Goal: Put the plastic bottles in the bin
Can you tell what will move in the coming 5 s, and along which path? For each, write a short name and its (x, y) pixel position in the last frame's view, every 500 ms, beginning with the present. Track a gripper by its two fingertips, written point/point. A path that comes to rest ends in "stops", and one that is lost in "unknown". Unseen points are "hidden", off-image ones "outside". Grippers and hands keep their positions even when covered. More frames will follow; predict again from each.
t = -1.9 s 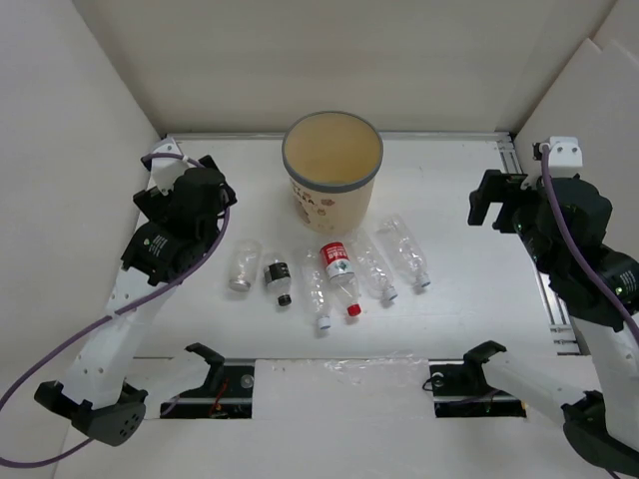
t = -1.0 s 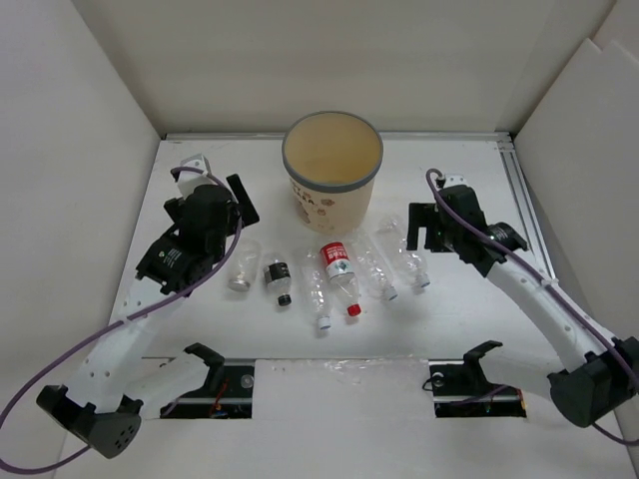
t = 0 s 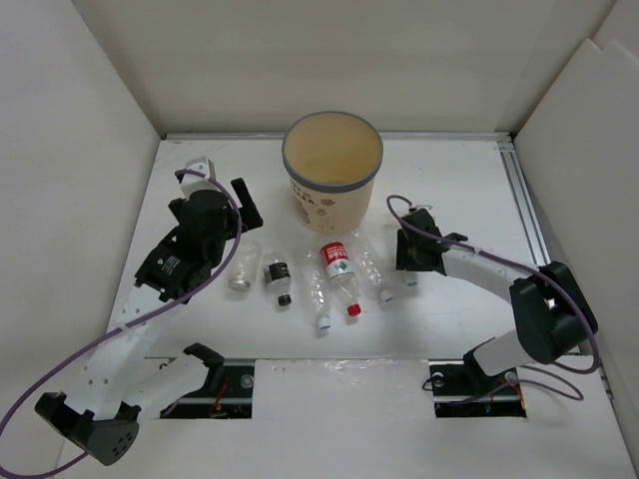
clear bottle with white cap 1: (402, 249) (419, 212) (382, 180) (333, 184) (332, 159) (335, 143) (345, 163) hidden hidden hidden hidden
clear bottle with white cap 2: (369, 264) (370, 264) (370, 264) (370, 264) (370, 264) (370, 264) (371, 264) (374, 261) (401, 212) (387, 174) (363, 144)
robot's left gripper: (212, 216)/(253, 204) (229, 197)/(270, 189) (305, 166)/(337, 176) (330, 167)/(348, 179) (318, 111)/(336, 114) (314, 114)/(350, 115) (277, 107)/(318, 102) (253, 136)/(295, 131) (261, 140)/(302, 139) (358, 148)/(385, 164) (366, 139)/(389, 152)
robot's right gripper: (400, 264)/(415, 265) (413, 233)/(429, 235) (377, 211)/(391, 205) (331, 223)/(343, 211) (336, 214)/(369, 195) (370, 224)/(407, 213) (369, 281)/(401, 271) (368, 276)/(383, 273) (390, 250)/(408, 247) (380, 199)/(399, 193) (355, 194)/(378, 181)

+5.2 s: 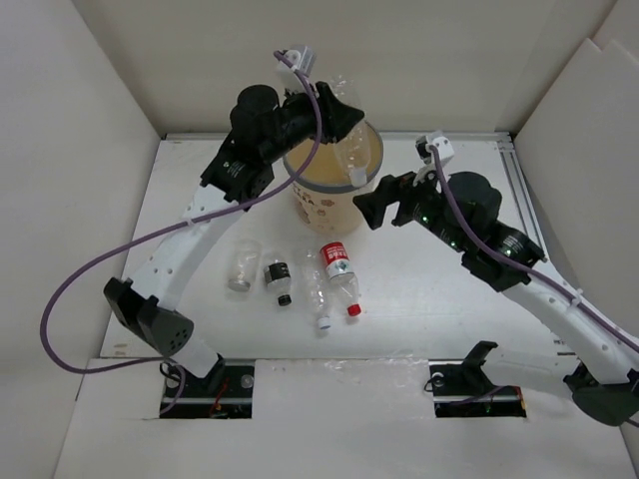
clear bottle with white cap 2: (350, 130) (338, 161) (338, 181) (338, 190) (338, 190) hidden hidden hidden hidden hidden hidden
red-label bottle with red cap: (340, 273) (340, 273) (338, 273) (350, 255) (376, 217) (388, 176) (360, 142) (331, 103) (326, 136) (327, 162) (327, 174)
clear bottle with white cap 3: (315, 286) (315, 287) (315, 288) (314, 287) (313, 287) (316, 287) (315, 287) (314, 287) (316, 287) (318, 287) (337, 256)
robot's left gripper: (350, 108)/(359, 110) (316, 116)/(350, 117) (284, 98)/(324, 95) (265, 108)/(307, 105) (316, 121)/(350, 125) (362, 143)/(385, 154) (376, 138)/(381, 140) (316, 73)/(341, 73) (302, 122)/(336, 121) (264, 124)/(302, 124) (276, 141)/(312, 142)
robot's right gripper: (354, 197)/(387, 183) (354, 241)/(387, 228) (339, 279)/(368, 267) (339, 286)/(346, 283) (369, 235)/(384, 231) (377, 196)/(393, 191) (353, 197)/(386, 182) (347, 235)/(377, 220) (316, 280)/(344, 265) (306, 309)/(332, 295) (336, 292)/(350, 286)

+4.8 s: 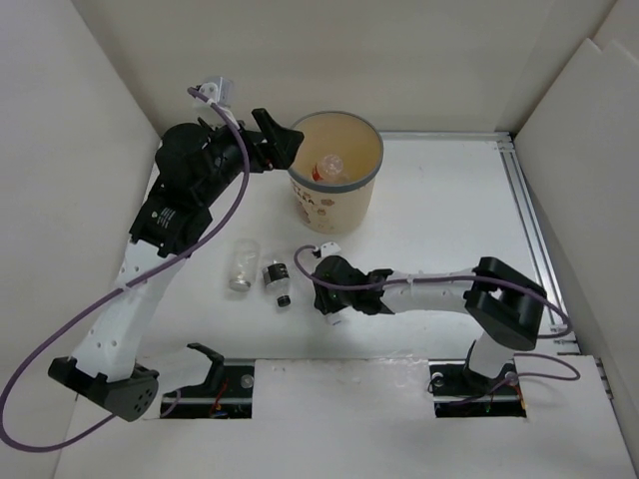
clear bottle with white cap 3: (321, 285) (357, 218) (363, 179) (357, 129) (305, 132) (307, 157) (308, 164) stops
small black-label bottle: (278, 277) (278, 277) (278, 277) (278, 277) (278, 277) (278, 277) (277, 277) (275, 277) (299, 254) (344, 216) (354, 202)
robot's left gripper: (264, 134)/(302, 133) (316, 151)/(343, 157) (348, 151)/(367, 163) (354, 118)/(362, 120) (321, 88)/(356, 89) (281, 108)/(321, 104) (242, 146)/(283, 138) (233, 158)/(274, 150) (235, 159)/(276, 152) (298, 174)/(329, 182) (321, 180)/(344, 192)
robot's right gripper: (319, 302)/(327, 299) (370, 223)/(386, 219) (356, 210)/(370, 201) (350, 215)/(378, 193) (357, 228)/(386, 209) (304, 278)/(330, 258) (270, 285)/(294, 268) (265, 289)/(287, 276) (285, 285)/(300, 277) (338, 224)/(357, 216) (338, 218)/(356, 206)

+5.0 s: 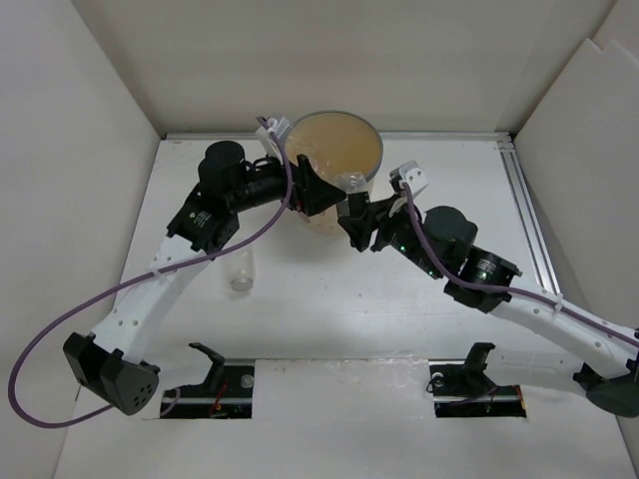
small black-label bottle: (353, 202) (344, 202) (341, 194) (339, 181) (341, 168) stops
clear jar with silver lid: (241, 265) (245, 265) (246, 264) (246, 264) (246, 264) (247, 264) (254, 262) (298, 269) (323, 208) (342, 191) (345, 181)
robot's left gripper: (321, 180)/(345, 192) (333, 183)/(347, 194) (338, 156)/(350, 162) (322, 107)/(354, 107) (257, 94)/(297, 84) (162, 152)/(199, 124) (162, 163)/(201, 136) (216, 161)/(255, 150) (303, 167)/(330, 180) (326, 184)/(340, 203) (338, 185)/(343, 194)
robot's right gripper: (339, 217)/(356, 206) (324, 220)/(339, 206) (318, 216)/(348, 192) (343, 222)/(375, 205) (272, 273)/(299, 256) (228, 255)/(259, 245) (239, 272)/(265, 265) (278, 278)/(304, 268) (315, 225)/(341, 207) (323, 217)/(350, 196) (321, 212)/(348, 191)

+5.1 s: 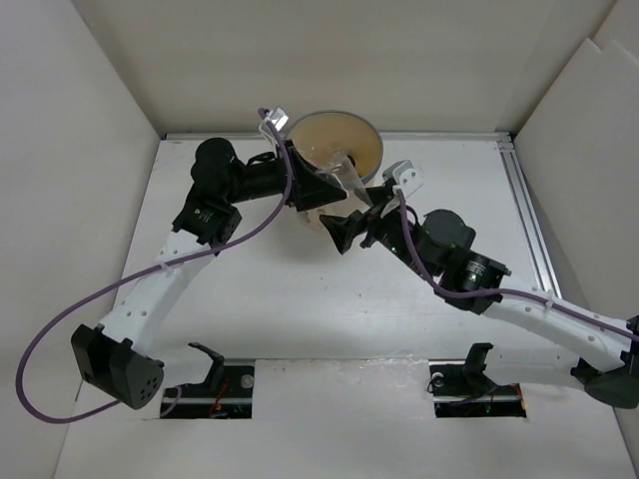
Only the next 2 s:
clear jar with silver lid: (346, 179) (347, 135) (343, 158) (354, 169) (354, 169)
robot's left gripper: (340, 182)/(345, 190) (329, 95)/(346, 95) (314, 133)/(344, 128) (203, 132)/(246, 117) (174, 187)/(218, 171)
robot's right gripper: (320, 214)/(352, 190) (349, 211)/(388, 197) (377, 203)/(419, 193) (474, 185)/(522, 183) (520, 200)/(569, 202)

